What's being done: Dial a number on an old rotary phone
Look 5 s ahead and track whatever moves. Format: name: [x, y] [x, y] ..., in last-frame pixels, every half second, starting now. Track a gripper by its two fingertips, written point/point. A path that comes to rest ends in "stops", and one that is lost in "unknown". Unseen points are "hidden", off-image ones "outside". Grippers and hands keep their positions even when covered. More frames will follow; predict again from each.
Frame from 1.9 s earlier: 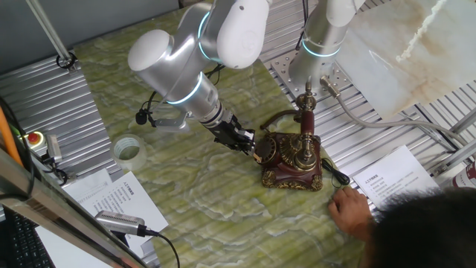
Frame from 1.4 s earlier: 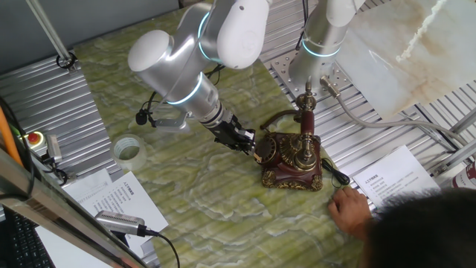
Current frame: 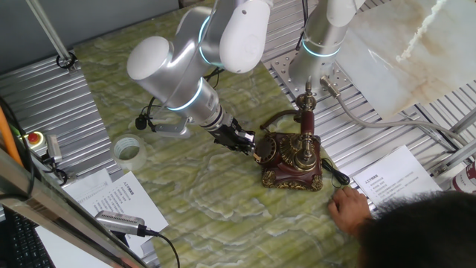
small wooden stick: [254, 155] [254, 155] [254, 154] [254, 154] [254, 153] [254, 153] [254, 153] [254, 153] [253, 153] [252, 153] [247, 145]
gripper: [251, 152]/[249, 152] [250, 152]/[249, 152] [250, 151]/[248, 151] [250, 151]/[248, 151] [251, 149]/[249, 149] [251, 149]/[249, 149] [251, 149]/[249, 149] [250, 150]/[248, 150] [249, 150]/[247, 149] [248, 149]/[246, 149] [243, 145]/[241, 145]

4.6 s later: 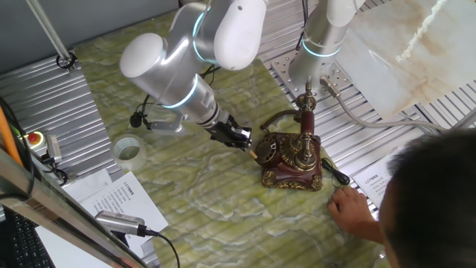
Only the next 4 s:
small wooden stick: [251, 153] [245, 144] [239, 135] [234, 126] [231, 125] [224, 123] [215, 121] [199, 118] [190, 117]
gripper: [247, 147]/[245, 147] [239, 142]/[237, 141] [230, 126]/[228, 125] [229, 121]/[227, 120] [229, 119]/[227, 118] [229, 121]/[228, 119] [207, 115]/[205, 113] [189, 112]/[188, 110] [185, 116]/[184, 115]

